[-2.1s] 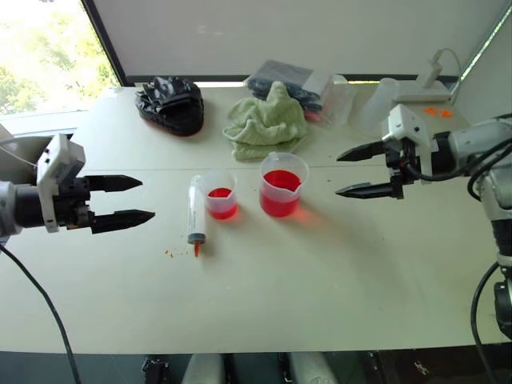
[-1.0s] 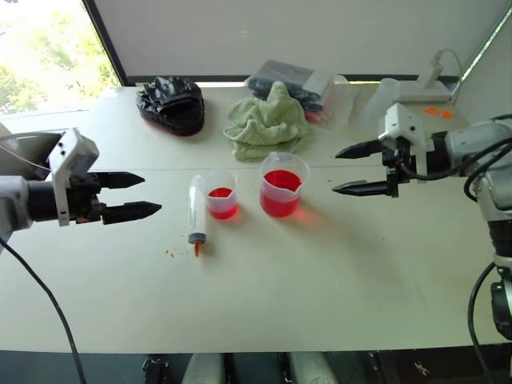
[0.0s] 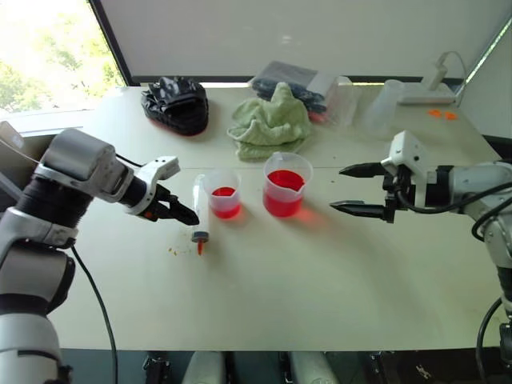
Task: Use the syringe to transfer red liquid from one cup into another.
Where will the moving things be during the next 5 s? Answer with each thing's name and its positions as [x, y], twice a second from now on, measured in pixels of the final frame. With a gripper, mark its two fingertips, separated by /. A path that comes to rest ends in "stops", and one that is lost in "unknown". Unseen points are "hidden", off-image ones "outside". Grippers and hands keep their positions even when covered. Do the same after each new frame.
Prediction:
clear syringe with orange tip: [200, 211] [188, 212] [186, 211] [181, 211] [184, 211] [183, 211] [183, 211] [183, 211] [183, 212] [180, 196] [188, 111]
left gripper: [199, 222]/[186, 215] [206, 222]/[177, 214] [204, 220]/[173, 213] [193, 210]/[159, 208] [198, 202]/[150, 202] [206, 198]/[153, 198] [205, 202]/[152, 204] [203, 206]/[151, 209] [199, 210]/[159, 212] [190, 195]/[172, 197] [202, 107]/[183, 107]
right gripper: [329, 205]/[338, 173] [331, 202]/[341, 170] [331, 202]/[340, 170] [328, 202]/[338, 170] [327, 202]/[336, 170] [328, 202]/[337, 170] [328, 203]/[337, 171] [328, 204]/[337, 172] [328, 203]/[337, 171] [328, 200]/[336, 168] [329, 192]/[340, 160]

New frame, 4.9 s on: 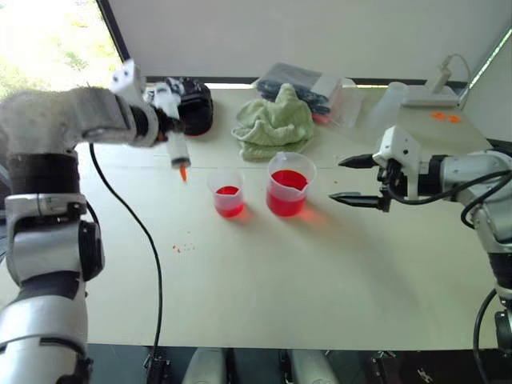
clear syringe with orange tip: [173, 130] [250, 35] [308, 77] [311, 106] [307, 131] [305, 137] [303, 144] stops
left gripper: [185, 126]/[167, 126] [269, 34]/[246, 34] [322, 88]/[302, 74] [324, 119]/[305, 104] [319, 144]/[302, 130] [316, 150]/[300, 136] [314, 156]/[298, 141] [312, 159]/[297, 145] [312, 160]/[296, 145] [311, 160]/[296, 146] [310, 156]/[294, 141]
right gripper: [328, 196]/[338, 164] [332, 175]/[347, 144] [349, 142]/[374, 111] [347, 118]/[374, 94] [342, 99]/[368, 80] [328, 108]/[354, 90] [313, 116]/[340, 101] [300, 120]/[326, 107] [294, 118]/[316, 109] [288, 116]/[305, 110] [285, 111]/[297, 107]

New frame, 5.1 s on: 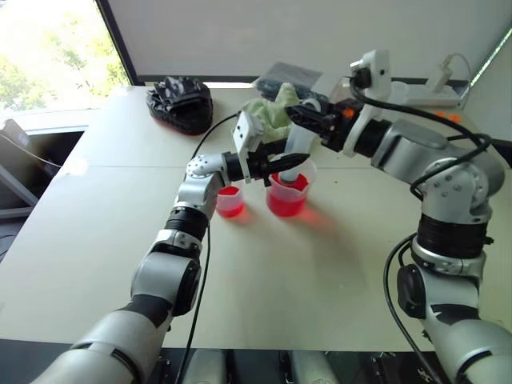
clear syringe with orange tip: [299, 143] [297, 138] [297, 139] [296, 138] [296, 138] [296, 138] [296, 138] [296, 138] [300, 144] [303, 145] [294, 113]
left gripper: [310, 155]/[294, 140] [308, 153]/[292, 138] [306, 158]/[290, 142] [305, 156]/[289, 142] [304, 159]/[288, 144] [305, 159]/[288, 145] [305, 159]/[288, 145] [304, 159]/[288, 145] [307, 166]/[292, 150] [310, 167]/[294, 151] [306, 134]/[286, 124]
right gripper: [285, 110]/[296, 106] [283, 102]/[295, 98] [282, 103]/[294, 98] [282, 97]/[294, 93] [282, 97]/[294, 93] [282, 97]/[294, 93] [282, 97]/[294, 93] [282, 96]/[294, 92] [292, 74]/[314, 69] [302, 55]/[334, 49] [308, 65]/[339, 59]

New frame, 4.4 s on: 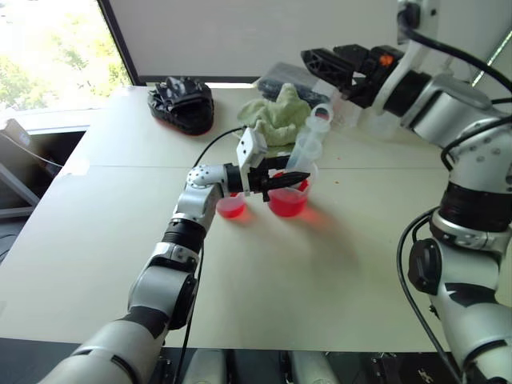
clear syringe with orange tip: [305, 152] [296, 119] [287, 86] [286, 90] [290, 98] [243, 103] [224, 114] [224, 126] [223, 127] stops
left gripper: [310, 174]/[296, 157] [306, 141]/[288, 129] [302, 108]/[280, 102] [301, 111]/[279, 103] [304, 122]/[282, 109] [259, 126]/[236, 117] [240, 136]/[218, 127] [239, 145]/[218, 136] [238, 146]/[217, 137] stops
right gripper: [301, 54]/[333, 47] [307, 63]/[338, 57] [314, 72]/[343, 67] [317, 76]/[346, 72] [317, 82]/[346, 76] [309, 90]/[336, 82] [289, 77]/[317, 70] [246, 67]/[274, 57] [211, 83]/[235, 72] [207, 78]/[217, 73] [200, 77]/[207, 73]

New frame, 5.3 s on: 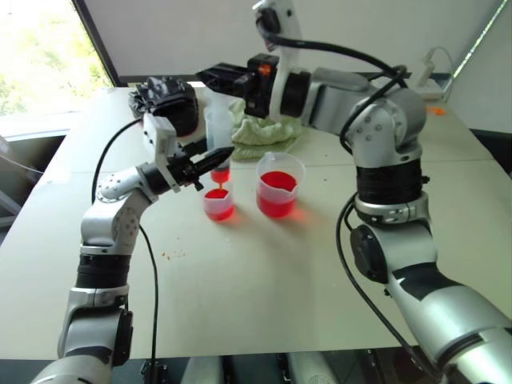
clear syringe with orange tip: [218, 129] [216, 131] [215, 133] [215, 135] [215, 136] [214, 138] [205, 138] [189, 122] [175, 110] [155, 146] [156, 194]
left gripper: [234, 148]/[213, 138] [232, 148]/[210, 138] [231, 147]/[210, 138] [232, 148]/[210, 138] [232, 149]/[210, 140] [231, 151]/[209, 141] [221, 148]/[199, 139] [206, 127]/[180, 120] [192, 112]/[166, 109] [169, 142]/[151, 141] [169, 188]/[152, 191]
right gripper: [195, 75]/[202, 71] [192, 81]/[199, 77] [193, 88]/[200, 83] [193, 95]/[200, 90] [193, 100]/[200, 95] [192, 102]/[200, 97] [183, 108]/[199, 97] [200, 108]/[225, 93] [247, 100]/[270, 92] [257, 113]/[280, 105] [257, 122]/[279, 116]

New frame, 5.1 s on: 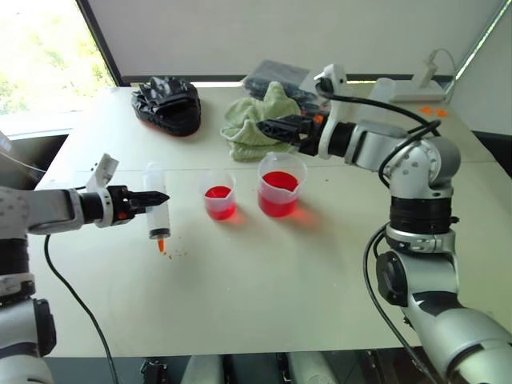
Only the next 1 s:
clear syringe with orange tip: [158, 205] [170, 206] [172, 205]
left gripper: [170, 198]/[153, 202] [182, 194]/[161, 205] [173, 181]/[153, 189]
right gripper: [256, 124]/[278, 118] [259, 131]/[282, 126] [261, 133]/[284, 128]

